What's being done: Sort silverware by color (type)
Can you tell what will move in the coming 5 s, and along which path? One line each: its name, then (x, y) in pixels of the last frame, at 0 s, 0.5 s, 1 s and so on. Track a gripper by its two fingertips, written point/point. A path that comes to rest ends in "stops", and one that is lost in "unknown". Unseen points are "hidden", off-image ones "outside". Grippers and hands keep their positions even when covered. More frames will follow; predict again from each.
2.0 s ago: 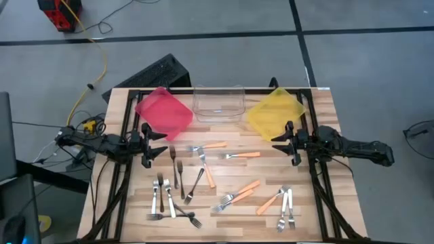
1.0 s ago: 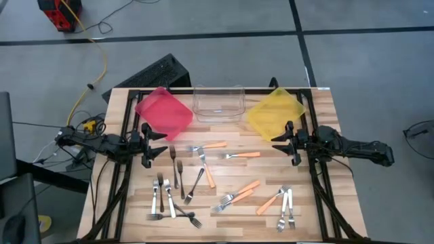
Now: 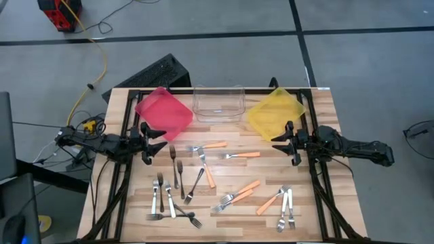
robot's left gripper: (166, 133)/(167, 142) (160, 123)/(162, 126) (158, 120)/(158, 122) (157, 122)/(153, 126) (163, 124)/(160, 131) (168, 127)/(169, 135) (168, 127)/(169, 135) (167, 127)/(169, 135) (167, 126)/(169, 134) (167, 123)/(170, 131) (171, 125)/(175, 134)
robot's right gripper: (272, 146)/(271, 140) (272, 145)/(271, 140) (277, 140)/(275, 137) (285, 127)/(282, 124) (281, 118)/(281, 113) (258, 138)/(259, 128) (246, 158)/(244, 147) (245, 164)/(245, 154) (263, 174)/(268, 166) (286, 193)/(296, 189) (294, 206)/(305, 203)

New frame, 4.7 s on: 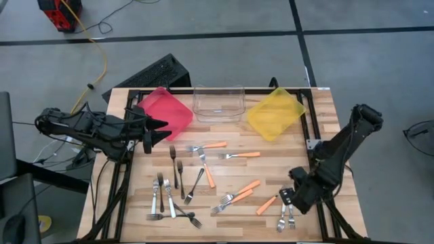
white-handled fork: (291, 209) (291, 209) hidden hidden hidden hidden (288, 201) (274, 184) (255, 163) (236, 142) (226, 120)
robot's right gripper: (292, 199)/(303, 196) (291, 212)/(301, 208) (288, 210)/(298, 206) (288, 210)/(296, 207) (291, 210)/(293, 209) (292, 206)/(294, 205) (289, 199)/(291, 199) (276, 187)/(278, 186) (259, 170)/(260, 170) (235, 147)/(236, 146) (228, 107)/(229, 107)

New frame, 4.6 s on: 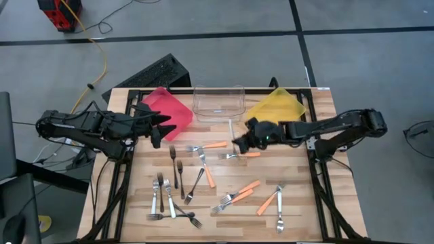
white-handled fork: (233, 138) (225, 115) (217, 92) (215, 99) (218, 102) (219, 104) (223, 102) (225, 102) (225, 105) stops
robot's right gripper: (231, 139)/(232, 138) (228, 101)/(229, 101) (216, 92)/(217, 91) (212, 99)/(213, 98) (215, 103)/(216, 101) (216, 107)/(217, 105) (223, 104)/(223, 103) (225, 106)/(225, 104) (226, 106)/(228, 103) (220, 98)/(223, 92) (220, 80)/(222, 73)

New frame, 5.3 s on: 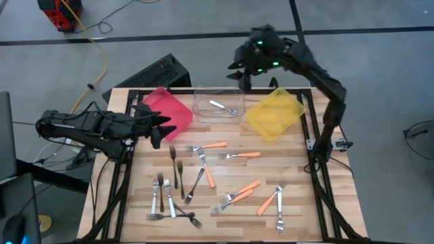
robot's left gripper: (171, 119)/(176, 126) (172, 122)/(176, 130) (176, 129)/(180, 137) (182, 137)/(185, 147) (185, 139)/(188, 149) (193, 128)/(194, 138) (189, 110)/(193, 120) (190, 112)/(193, 122) (174, 114)/(177, 125) (174, 122)/(177, 133) (172, 123)/(174, 133)
robot's right gripper: (228, 77)/(230, 69) (260, 98)/(261, 90) (277, 132)/(278, 123) (277, 164)/(277, 155) (260, 171)/(260, 163) (247, 159)/(247, 150) (247, 148)/(247, 140) (242, 145)/(243, 137) (233, 144)/(234, 136) (228, 153)/(229, 142) (228, 157)/(229, 146)

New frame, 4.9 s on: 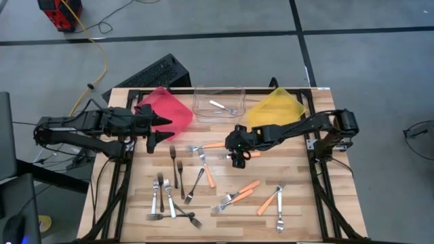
orange-handled fork: (240, 155) (240, 155) (240, 155) (240, 155) (241, 157) (241, 150) (245, 117) (269, 110) (273, 109) (277, 112) (277, 113)
robot's right gripper: (228, 155)/(229, 144) (233, 160)/(234, 149) (235, 164)/(236, 153) (238, 162)/(238, 153) (240, 158)/(240, 157) (234, 151)/(234, 150) (242, 116)/(243, 115) (267, 103)/(268, 103) (277, 101)/(278, 102) (278, 109)/(280, 110) (280, 108)/(282, 109)

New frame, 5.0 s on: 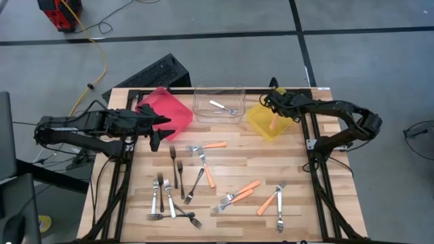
robot's left gripper: (171, 121)/(174, 130) (170, 121)/(174, 131) (170, 122)/(174, 131) (170, 127)/(173, 137) (168, 151)/(170, 161) (165, 155)/(174, 160) (173, 163)/(182, 167) (178, 172)/(187, 174) stops
robot's right gripper: (280, 108)/(282, 109) (278, 110)/(280, 111) (276, 111)/(280, 112) (270, 98)/(277, 98) (264, 91)/(270, 88) stops

